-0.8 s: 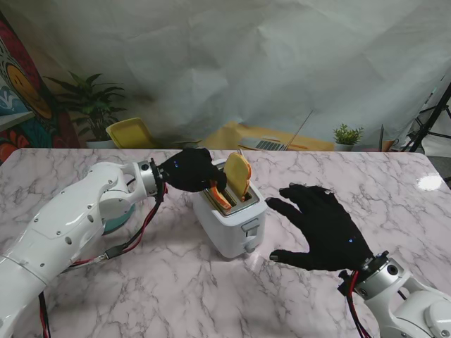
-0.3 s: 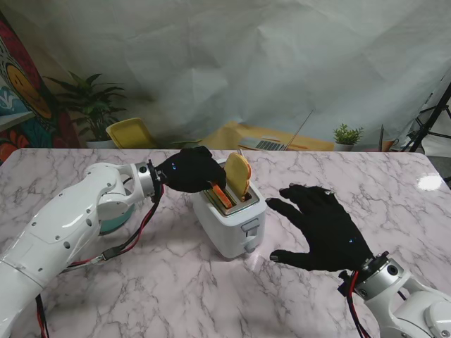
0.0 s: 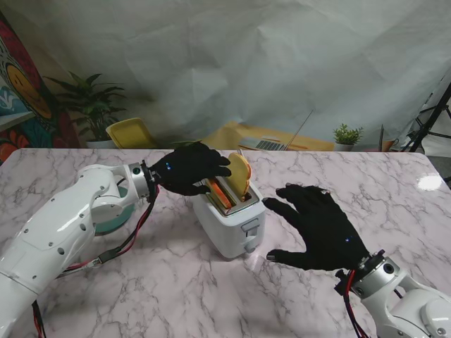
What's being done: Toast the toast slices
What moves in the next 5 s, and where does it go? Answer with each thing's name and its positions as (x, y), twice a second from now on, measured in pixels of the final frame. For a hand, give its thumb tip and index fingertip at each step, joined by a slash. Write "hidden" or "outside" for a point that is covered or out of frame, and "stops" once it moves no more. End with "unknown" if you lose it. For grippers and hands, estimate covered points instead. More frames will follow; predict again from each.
yellow toast slice: (237, 176) (237, 176) (237, 176) (237, 176) (237, 176) (237, 176) (237, 176) (236, 176) (235, 180) (234, 184) (234, 185)
gray toaster lever: (250, 225) (250, 225) (250, 225) (250, 225) (250, 225) (250, 225) (250, 225) (251, 226) (251, 230) (250, 235) (250, 237)
left black-gloved robot hand: (210, 190)/(231, 173) (186, 191)/(204, 154) (180, 208)/(193, 168) (187, 215)/(196, 178) (192, 217)/(200, 181) (193, 217)/(202, 183) (194, 220)/(203, 184) stops
right black-gloved robot hand: (267, 257)/(263, 201) (261, 256)/(258, 201) (256, 256)/(252, 202) (255, 258)/(251, 204) (246, 266)/(242, 215) (240, 268)/(236, 222) (240, 266)/(237, 222) (240, 270)/(239, 226) (239, 276)/(238, 236) (237, 281)/(236, 243) (236, 283)/(236, 246)

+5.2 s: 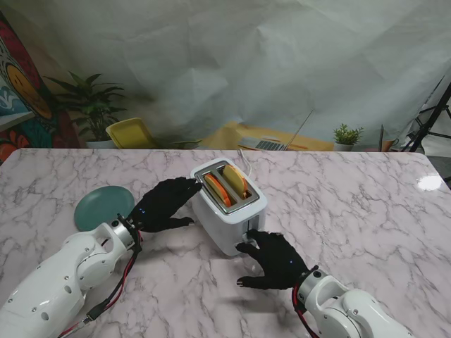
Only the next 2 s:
left black-gloved robot hand: (194, 223)/(202, 185) (194, 222)/(202, 184) (186, 215)/(190, 176) (171, 220)/(170, 180) (161, 235)/(159, 195)
right black-gloved robot hand: (237, 283)/(236, 246) (235, 282)/(233, 240) (248, 261)/(250, 211) (264, 255)/(269, 204) (273, 256)/(278, 205)

